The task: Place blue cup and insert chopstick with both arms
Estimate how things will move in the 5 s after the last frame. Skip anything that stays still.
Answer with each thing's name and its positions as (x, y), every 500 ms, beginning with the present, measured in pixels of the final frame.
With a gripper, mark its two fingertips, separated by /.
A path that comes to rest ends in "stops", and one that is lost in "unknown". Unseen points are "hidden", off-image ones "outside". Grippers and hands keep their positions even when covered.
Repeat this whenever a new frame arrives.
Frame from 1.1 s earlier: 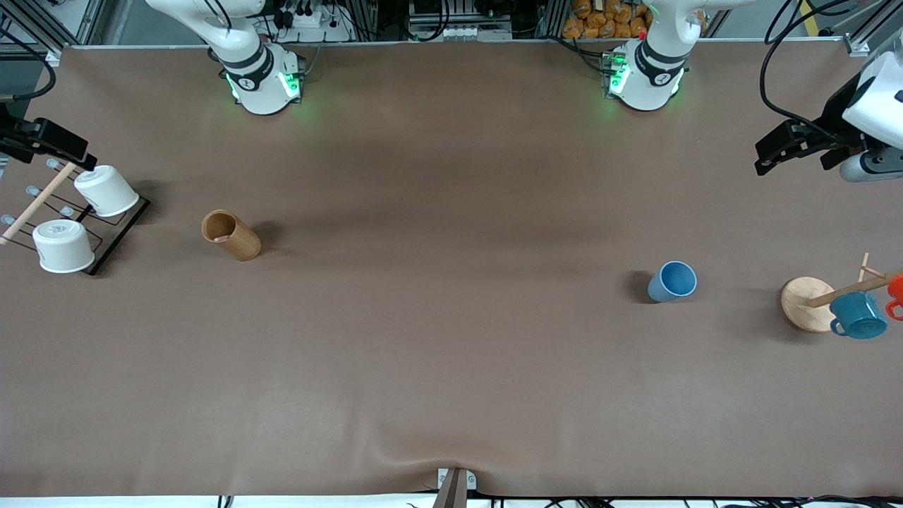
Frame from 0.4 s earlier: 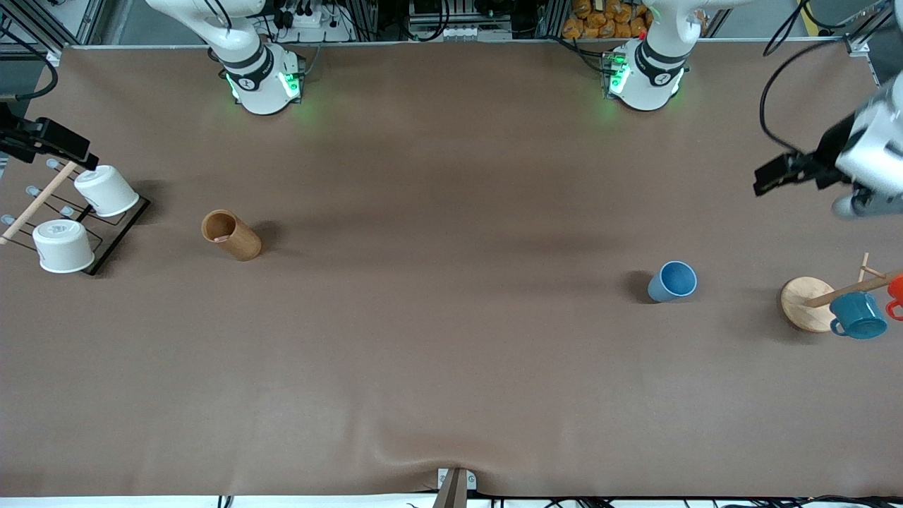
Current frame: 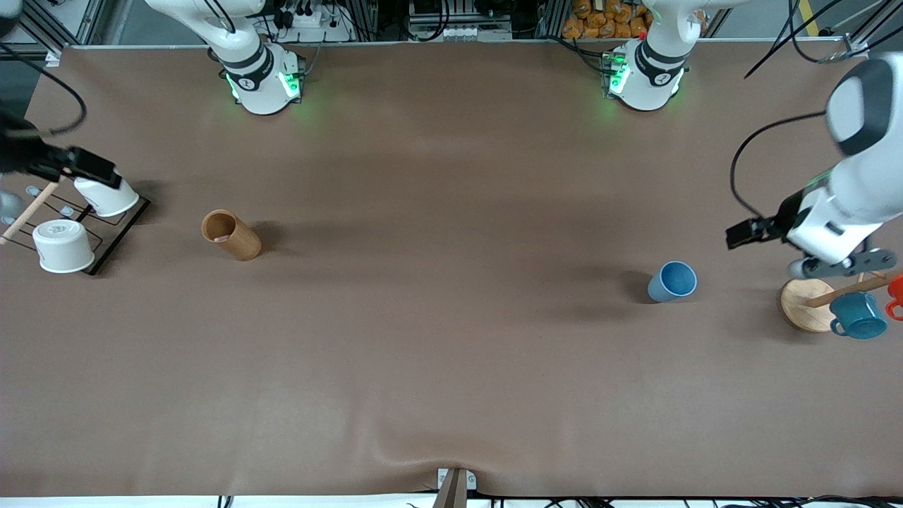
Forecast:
blue cup: (672, 282) (672, 282) (672, 282) (601, 267) (526, 251) (463, 237) hidden hidden (426, 227) stops
pink chopstick: (227, 238) (227, 238) (227, 238) hidden hidden hidden (235, 230) (231, 223) (221, 206) (250, 192) (356, 212)
wooden cylindrical holder: (231, 234) (231, 234) (231, 234) (232, 234) (232, 234) (235, 233) (246, 225) stops
robot's left gripper: (731, 245)/(780, 239) (696, 272)/(736, 266) (684, 285)/(712, 281) (689, 285)/(690, 284) (573, 263)/(575, 263) (473, 237)/(475, 238) (443, 229)/(445, 230) (432, 233)/(456, 235) (536, 247)/(587, 240) (660, 263)/(713, 249) (725, 240)/(780, 228)
robot's right gripper: (64, 178)/(119, 184) (144, 234)/(193, 235) (172, 249)/(217, 248) (191, 241)/(233, 240) (205, 239)/(239, 236) (210, 237)/(233, 234) (216, 234)/(221, 234) (210, 227)/(215, 226) (177, 201)/(183, 200) (217, 180)/(223, 177) (332, 194)/(337, 190)

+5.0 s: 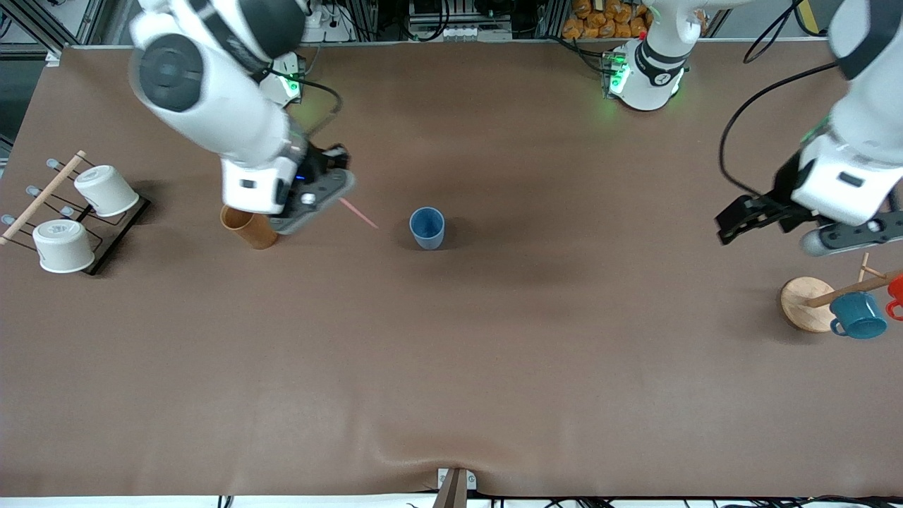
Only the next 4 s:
pink chopstick: (356, 212) (380, 216) (404, 220) (423, 223) hidden (419, 237) stops
robot's left gripper: (725, 240)/(780, 228) (773, 207)/(830, 199) (763, 190)/(821, 185) (762, 181)/(819, 176) (763, 181)/(820, 176) (761, 181)/(818, 177) (762, 181)/(819, 177) (763, 177)/(821, 173) (766, 174)/(825, 169)
robot's right gripper: (332, 194)/(337, 190) (395, 199)/(400, 196) (404, 190)/(408, 187) (409, 205)/(413, 202) (396, 218)/(422, 203) (256, 225)/(305, 210) (90, 193)/(144, 187) (46, 159)/(104, 158) (42, 158)/(100, 159)

